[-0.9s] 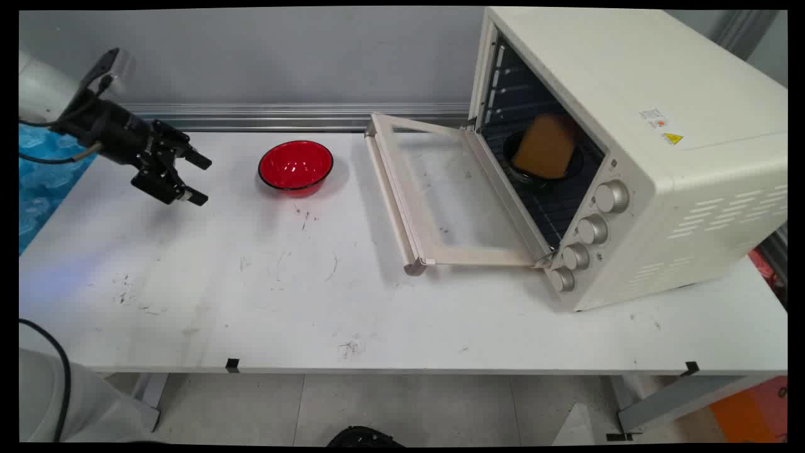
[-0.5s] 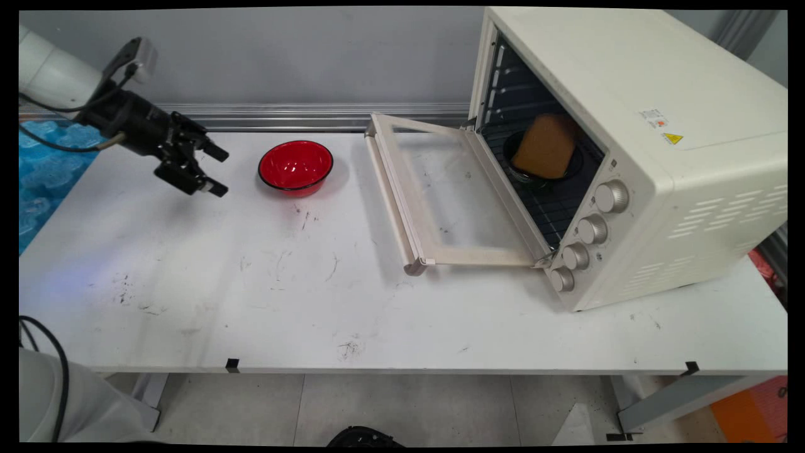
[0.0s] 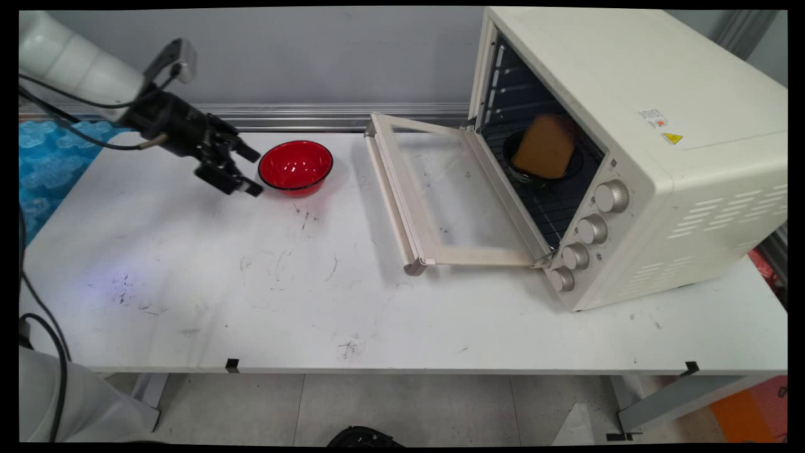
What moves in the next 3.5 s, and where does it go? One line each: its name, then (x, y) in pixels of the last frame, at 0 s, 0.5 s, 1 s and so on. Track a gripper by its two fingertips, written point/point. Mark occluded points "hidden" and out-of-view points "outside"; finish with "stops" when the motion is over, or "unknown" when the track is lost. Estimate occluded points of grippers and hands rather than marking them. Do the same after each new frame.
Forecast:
cream oven door with glass window: (449, 194) (449, 194) (449, 194) (449, 194) (449, 194) (449, 193) (453, 186) (458, 179)
black robot gripper: (258, 157)/(260, 191) (299, 166)/(304, 201) (336, 179)/(342, 208) (368, 195)/(369, 207) (384, 202)/(385, 208) (399, 203)/(400, 208) (408, 194)/(408, 199) (416, 182)/(416, 187)

